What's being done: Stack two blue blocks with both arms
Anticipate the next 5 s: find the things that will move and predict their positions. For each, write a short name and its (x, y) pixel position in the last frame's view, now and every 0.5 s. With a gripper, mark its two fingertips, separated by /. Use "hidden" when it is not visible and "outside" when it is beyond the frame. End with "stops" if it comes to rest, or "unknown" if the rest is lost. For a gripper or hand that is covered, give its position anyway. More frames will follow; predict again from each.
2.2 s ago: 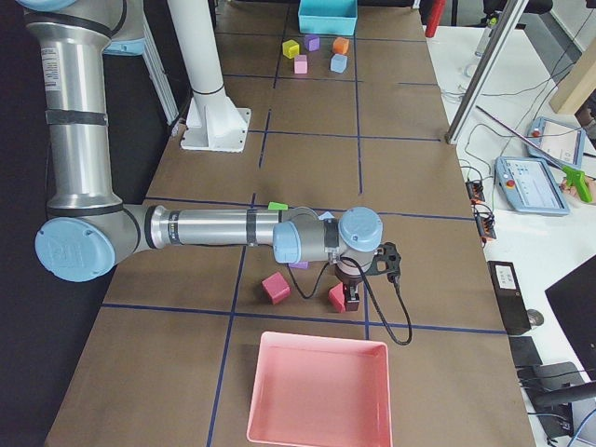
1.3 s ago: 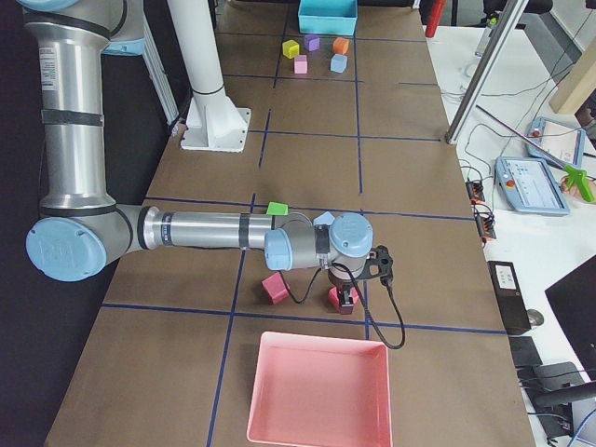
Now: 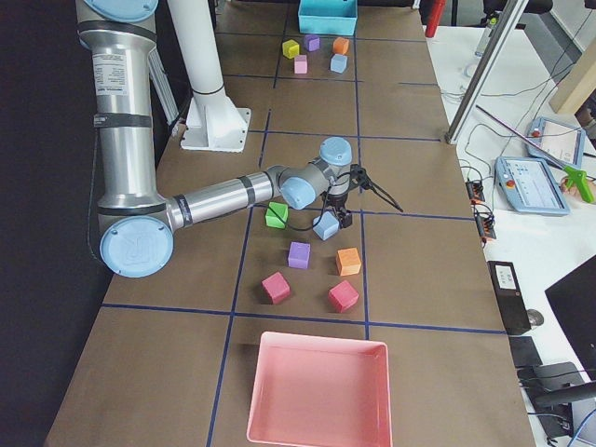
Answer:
light blue block: (326, 225) (326, 226) (325, 226) (325, 226) (336, 185) (335, 157) (332, 132) stops
robot's left gripper: outside/(344, 1) outside/(343, 1) outside/(343, 1) outside/(343, 0) outside outside outside outside outside/(342, 1) (349, 13)/(343, 18) (347, 37)/(338, 43)
robot's right gripper: (328, 207)/(342, 227) (316, 209)/(332, 225) (316, 216)/(332, 232) (316, 223)/(330, 237) (328, 188)/(336, 198) (329, 133)/(330, 144) (330, 126)/(328, 135) (326, 129)/(325, 138) (325, 124)/(325, 136) (332, 111)/(331, 128) (336, 121)/(337, 140)

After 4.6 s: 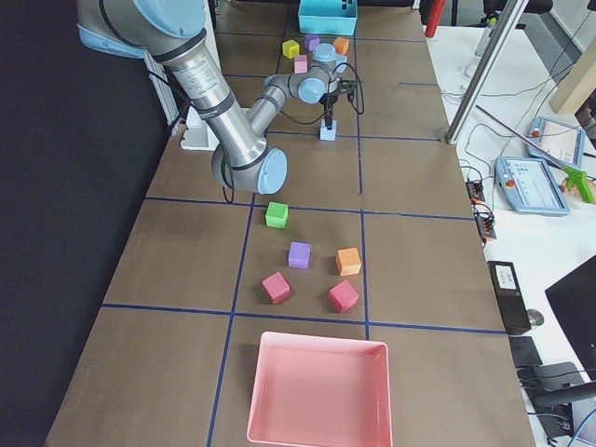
light blue block: (338, 63) (338, 63) (338, 63) (338, 63) (338, 63) (344, 67) (350, 74) (346, 90) hidden hidden hidden
robot's left gripper: (350, 19)/(342, 24) (346, 40)/(338, 46) (344, 51)/(336, 58) (341, 54)/(334, 62) (338, 58)/(332, 65) (340, 63)/(335, 68) (350, 76)/(349, 81) (338, 95)/(337, 102) (329, 108)/(327, 115) (328, 112)/(326, 119) (329, 115)/(328, 123)
robot's right gripper: (333, 111)/(333, 128) (337, 124)/(337, 143) (337, 129)/(337, 149) (335, 130)/(336, 150) (335, 132)/(335, 152) (335, 135)/(335, 154) (337, 134)/(338, 154) (340, 139)/(342, 158) stops

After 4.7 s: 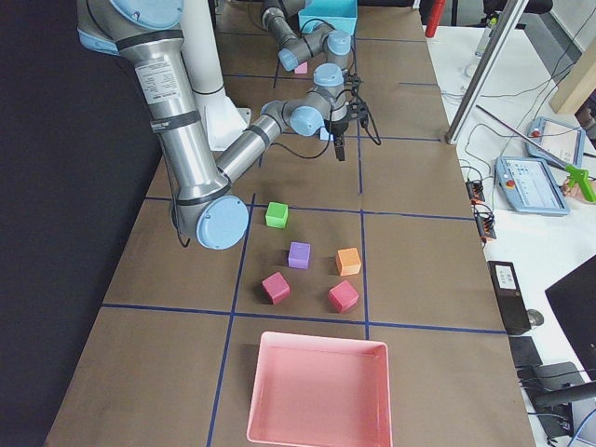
robot's left gripper: (329, 114)/(327, 121) (329, 116)/(328, 123) (329, 114)/(327, 123) (335, 93)/(333, 104) (342, 50)/(337, 59) (361, 5)/(355, 14) outside/(355, 2) outside outside outside outside
robot's right gripper: (340, 141)/(342, 160) (340, 142)/(342, 161) (340, 142)/(341, 161) (342, 144)/(343, 163) (353, 171)/(356, 193) (366, 212)/(370, 240) (356, 256)/(363, 287) (357, 271)/(364, 304) (353, 277)/(359, 310) (348, 285)/(354, 318) (346, 284)/(352, 317)

